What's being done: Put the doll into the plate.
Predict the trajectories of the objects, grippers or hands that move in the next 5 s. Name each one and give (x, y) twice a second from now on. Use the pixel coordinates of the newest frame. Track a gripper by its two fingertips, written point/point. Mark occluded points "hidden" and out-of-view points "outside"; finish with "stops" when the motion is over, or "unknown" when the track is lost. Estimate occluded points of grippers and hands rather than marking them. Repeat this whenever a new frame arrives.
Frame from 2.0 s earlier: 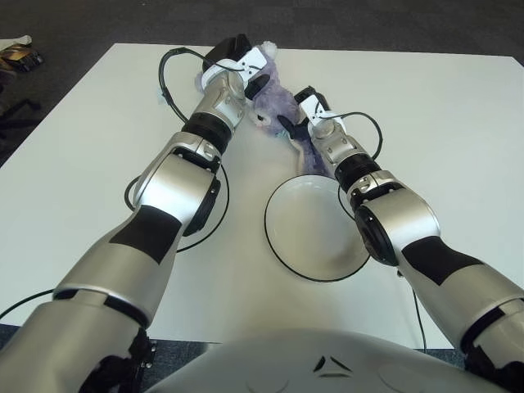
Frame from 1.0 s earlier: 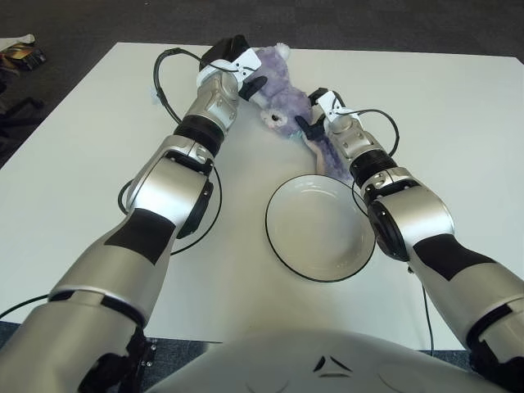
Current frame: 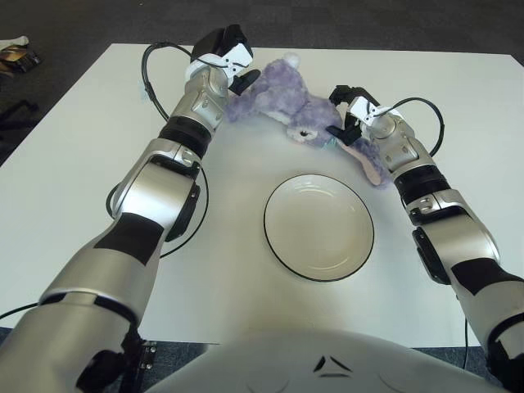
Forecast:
purple plush rabbit doll: (305, 116) (307, 121) (311, 123) (313, 124) (312, 124) (312, 124) (312, 124) (310, 125) (310, 126) (311, 127) (312, 130)
left gripper: (260, 72)/(250, 51) (266, 74)/(255, 47) (272, 94)/(269, 36) (276, 110)/(295, 43) (276, 117)/(306, 50) (275, 123)/(316, 58) (276, 128)/(324, 63) (281, 125)/(320, 58) (282, 133)/(314, 69) (282, 137)/(311, 77) (283, 143)/(312, 86)
right gripper: (327, 129)/(331, 102) (333, 133)/(332, 104) (338, 135)/(336, 106) (340, 135)/(339, 107) (339, 135)/(339, 107) (339, 136)/(339, 108) (338, 136)/(338, 108) (336, 136)/(336, 107) (335, 137)/(335, 108) (335, 137)/(334, 110) (336, 137)/(335, 114)

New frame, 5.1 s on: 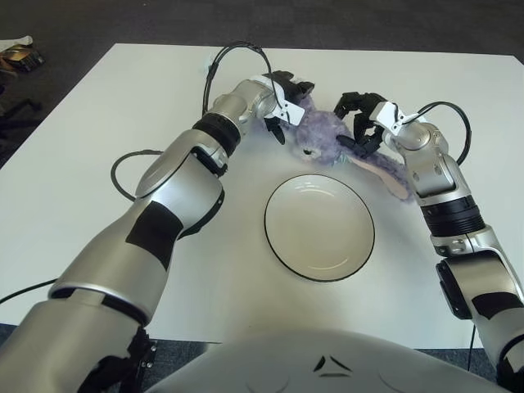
purple plush rabbit doll: (313, 131) (323, 144) (324, 146) (324, 147) (323, 145) (322, 144) (315, 140) (308, 133) (304, 125) (302, 118) (305, 113)
left gripper: (283, 144)/(312, 88) (290, 146)/(318, 93) (296, 145)/(318, 99) (297, 144)/(317, 101) (297, 143)/(312, 101) (296, 141)/(308, 102) (291, 137)/(301, 99) (284, 129)/(293, 92) (281, 121)/(289, 84) (280, 114)/(288, 75) (281, 108)/(290, 66)
right gripper: (337, 137)/(336, 115) (337, 129)/(339, 124) (338, 124)/(345, 120) (344, 121)/(355, 123) (354, 129)/(362, 128) (363, 136)/(369, 134) (371, 140)/(373, 138) (381, 133)/(384, 132) (390, 125)/(394, 126) (400, 122)/(404, 123) (399, 117)/(403, 120)

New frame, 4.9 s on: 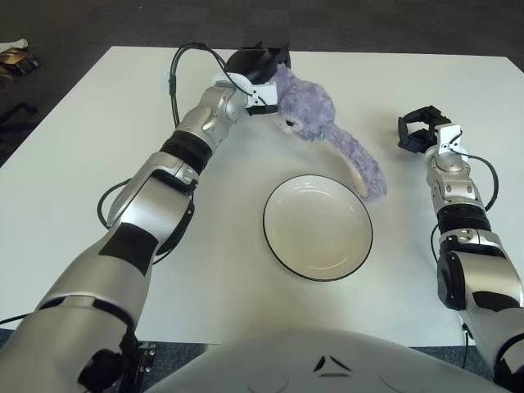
purple plush rabbit doll: (304, 114) (309, 110) (315, 122) (317, 139) (321, 165) (313, 192) (319, 203) (322, 213) (325, 222) (329, 229) (332, 234)
white plate with black rim: (318, 228) (318, 228) (318, 228) (318, 228) (318, 228) (318, 228) (318, 228) (316, 229) (317, 233) (320, 240) (324, 247)
left gripper: (280, 109)/(289, 68) (283, 104)/(295, 58) (282, 115)/(296, 67) (280, 133)/(295, 85) (279, 155)/(298, 106) (275, 177)/(294, 130) (281, 188)/(304, 141) (285, 198)/(310, 151) (290, 206)/(316, 159) (293, 213)/(322, 165) (296, 218)/(327, 169)
right gripper: (400, 118)/(404, 120) (395, 115)/(400, 119) (392, 115)/(397, 119) (391, 116)/(396, 119) (390, 119)/(395, 120) (389, 119)/(394, 120) (387, 120)/(392, 120) stops

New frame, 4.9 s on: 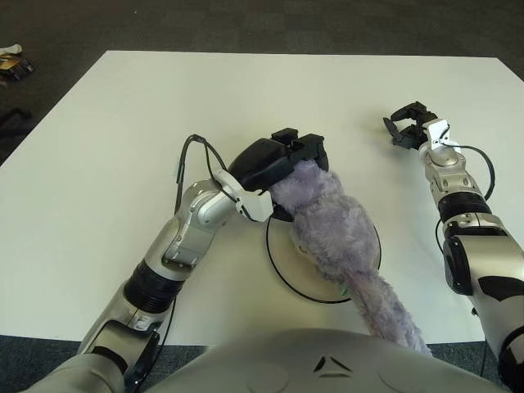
purple plush rabbit doll: (332, 234) (336, 232) (340, 226) (342, 224) (338, 223) stops
left gripper: (296, 218)/(327, 170) (298, 217)/(327, 166) (301, 211)/(326, 160) (302, 213)/(324, 158) (301, 211)/(328, 150) (301, 210)/(331, 148) (298, 207)/(335, 137) (300, 206)/(338, 125) (293, 187)/(324, 110) (287, 168)/(310, 96) (280, 158)/(299, 89)

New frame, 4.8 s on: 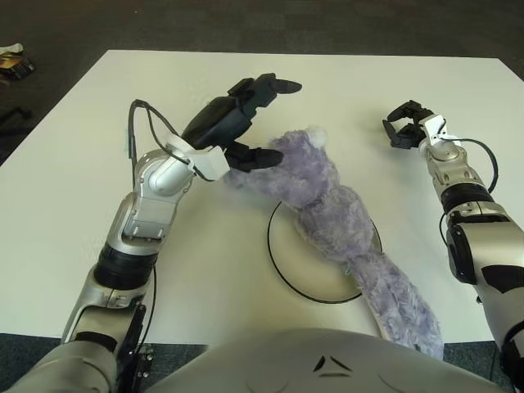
left gripper: (283, 156)/(301, 87) (275, 160)/(295, 91) (267, 163)/(288, 96) (260, 166)/(282, 100) (253, 172)/(282, 107) (249, 181)/(284, 115) (251, 191)/(285, 125) (256, 198)/(287, 133) (259, 199)/(285, 131) (270, 201)/(291, 127) (279, 200)/(295, 122)

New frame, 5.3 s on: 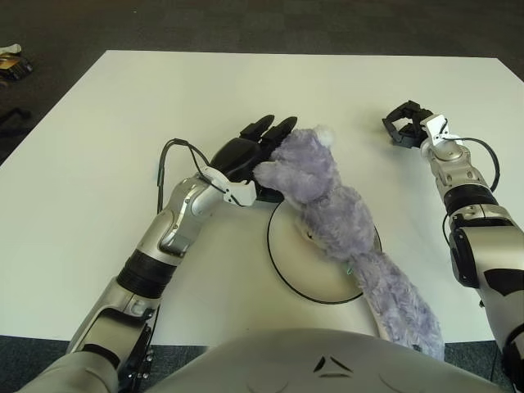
purple plush rabbit doll: (338, 223) (339, 224) (340, 224) (340, 224) (341, 224) (341, 224) (341, 224) (344, 224) (353, 222) (357, 225) (356, 233)
left gripper: (284, 198)/(296, 119) (288, 199)/(300, 123) (289, 196)/(299, 131) (288, 192)/(295, 141) (288, 192)/(294, 142) (288, 191)/(295, 142) (289, 190)/(296, 141) (291, 188)/(301, 137) (297, 180)/(315, 128) (302, 179)/(323, 126) (303, 187)/(325, 134)

